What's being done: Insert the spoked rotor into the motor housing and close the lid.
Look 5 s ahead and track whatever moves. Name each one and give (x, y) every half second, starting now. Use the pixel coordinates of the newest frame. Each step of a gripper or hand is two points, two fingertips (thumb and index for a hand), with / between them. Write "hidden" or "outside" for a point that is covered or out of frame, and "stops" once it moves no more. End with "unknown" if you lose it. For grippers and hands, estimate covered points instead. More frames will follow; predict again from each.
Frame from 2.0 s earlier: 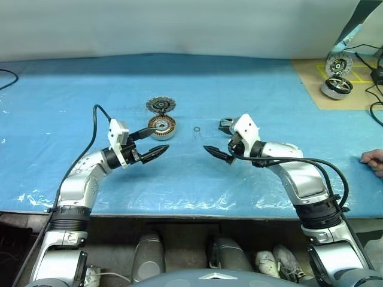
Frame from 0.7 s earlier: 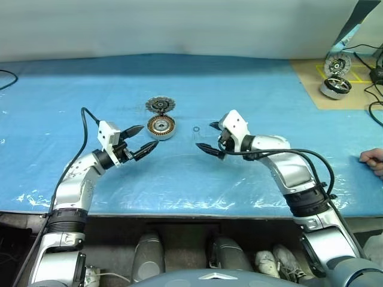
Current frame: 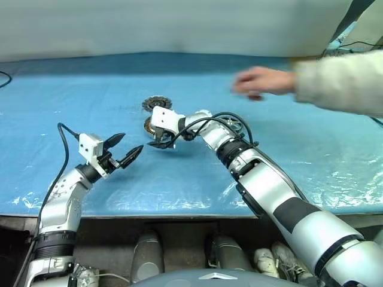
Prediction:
motor housing with copper windings: (158, 126) (159, 124) (179, 113) (180, 114) (180, 115) (180, 116) (177, 122) (176, 132) (176, 142) stops
round silver motor lid: (157, 103) (159, 102) (185, 91) (185, 93) (185, 93) (184, 95) (178, 101) (177, 111) (176, 121) (177, 120) (179, 120)
left gripper: (126, 133)/(144, 145) (126, 134)/(145, 145) (134, 130)/(152, 142) (138, 129)/(156, 141) (143, 128)/(160, 141) (143, 130)/(161, 143) (143, 130)/(161, 142) (144, 130)/(161, 142) (145, 130)/(161, 142) (145, 130)/(162, 142) (143, 126)/(160, 138)
right gripper: (147, 143)/(156, 124) (151, 147)/(157, 128) (160, 124)/(170, 106) (167, 126)/(174, 108) (168, 129)/(172, 111) (170, 130)/(174, 112) (168, 131)/(173, 112) (169, 145)/(172, 122) (170, 158)/(171, 131) (167, 154)/(171, 129) (200, 139)/(213, 121)
human hand: (235, 90)/(233, 84) (162, 106)/(166, 94) (194, 96)/(191, 88) outside outside outside outside outside outside outside outside

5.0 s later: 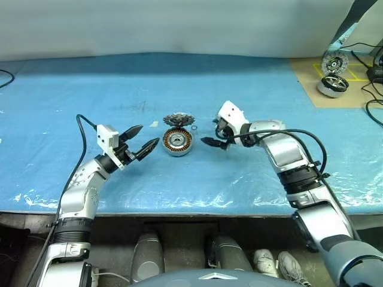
small metal washer: (194, 127) (196, 127) (192, 127) (194, 128) (200, 137) (189, 138) (183, 139) (178, 140) stops
left gripper: (143, 126)/(160, 138) (156, 135)/(169, 152) (156, 135)/(169, 151) (156, 134)/(169, 151) (157, 136)/(169, 154) (157, 138)/(170, 155) (158, 139)/(172, 156) (159, 141)/(174, 158) stops
right gripper: (200, 139)/(213, 121) (193, 133)/(202, 123) (187, 132)/(195, 124) (193, 129)/(194, 126) (199, 139)/(202, 135) (188, 140)/(190, 135) (182, 141)/(184, 137) (177, 142)/(178, 138) (176, 142)/(177, 139) (174, 145)/(178, 135) (173, 138)/(175, 135)

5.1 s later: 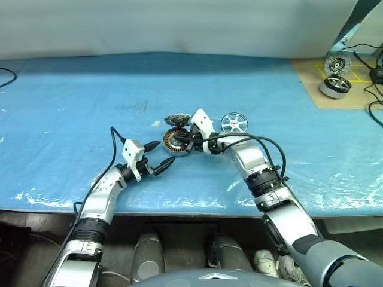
spoked rotor: (234, 124) (233, 124) (232, 124) (234, 124) (234, 124) (234, 124) (233, 125) (227, 127) (202, 139) (184, 139) (180, 131)
left gripper: (161, 141)/(175, 157) (162, 138)/(176, 154) (159, 137)/(174, 153) (158, 138)/(173, 154) (158, 140)/(173, 156) (158, 145)/(172, 160) (156, 147)/(171, 163) (155, 147)/(169, 163) (155, 147)/(169, 162) (154, 146)/(168, 161) (156, 144)/(170, 159)
right gripper: (173, 136)/(174, 135) (173, 140)/(175, 137) (172, 140)/(174, 138) (183, 137)/(184, 135) (207, 131)/(213, 125) (225, 127)/(235, 117) (228, 128)/(234, 121) (225, 130)/(228, 126) (202, 142)/(205, 136) (185, 142)/(188, 136) (181, 133)/(184, 128)

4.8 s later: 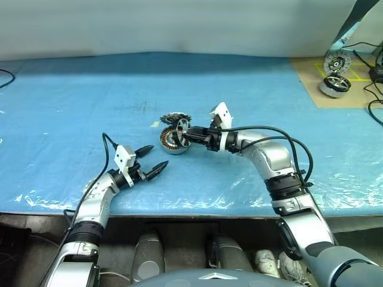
spoked rotor: (181, 133) (178, 129) (177, 133) (175, 127) (176, 133) (176, 135) stops
left gripper: (154, 146)/(168, 161) (159, 141)/(174, 156) (159, 139)/(174, 154) (160, 138)/(175, 152) (160, 141)/(175, 155) (160, 141)/(175, 156) (160, 142)/(175, 157) (156, 140)/(171, 154) (150, 139)/(165, 152) (147, 135)/(163, 148) (148, 134)/(164, 147)
right gripper: (183, 135)/(186, 130) (178, 131)/(181, 126) (177, 135)/(180, 130) (175, 129)/(178, 124) (177, 136)/(180, 129) (177, 135)/(180, 128) (178, 133)/(181, 127) (183, 131)/(185, 128) (191, 129)/(193, 126) (197, 124)/(198, 122) (180, 104)/(181, 103)

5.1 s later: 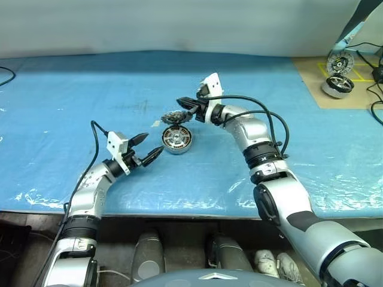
round silver motor lid: (177, 117) (176, 132) (175, 136) (175, 136) (175, 136) (175, 136) (174, 136) (172, 136) stops
left gripper: (148, 133)/(164, 146) (148, 137)/(163, 150) (149, 136)/(164, 150) (150, 135)/(165, 149) (150, 134)/(165, 148) (151, 142)/(166, 157) (152, 138)/(168, 153) (153, 137)/(171, 151) (148, 142)/(165, 156) (144, 148)/(161, 161) (144, 148)/(161, 162)
right gripper: (177, 100)/(178, 99) (176, 122)/(177, 120) (175, 132)/(178, 127) (172, 134)/(182, 121) (171, 141)/(183, 121) (170, 144)/(181, 125) (170, 141)/(180, 126) (166, 141)/(177, 126) (164, 141)/(175, 126) stops

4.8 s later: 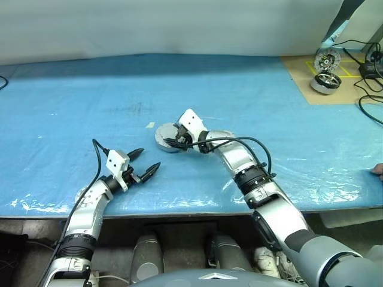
motor housing with copper windings: (170, 139) (171, 138) (172, 138) (173, 139) (174, 139) (176, 139) stops
round silver motor lid: (169, 136) (171, 135) (171, 135) (172, 136) (173, 136) (175, 136) stops
left gripper: (144, 149)/(161, 162) (144, 148)/(161, 161) (148, 141)/(158, 150) (152, 135)/(156, 139) (159, 134)/(161, 136) (163, 135)/(165, 137) stops
right gripper: (163, 140)/(174, 124) (164, 140)/(174, 124) (165, 140)/(175, 125) (165, 140)/(176, 125) (166, 141)/(176, 125) (168, 140)/(179, 125) (170, 140)/(183, 123) (186, 140)/(192, 132) (193, 141)/(195, 140) (189, 138)/(191, 137) (185, 136)/(187, 135)

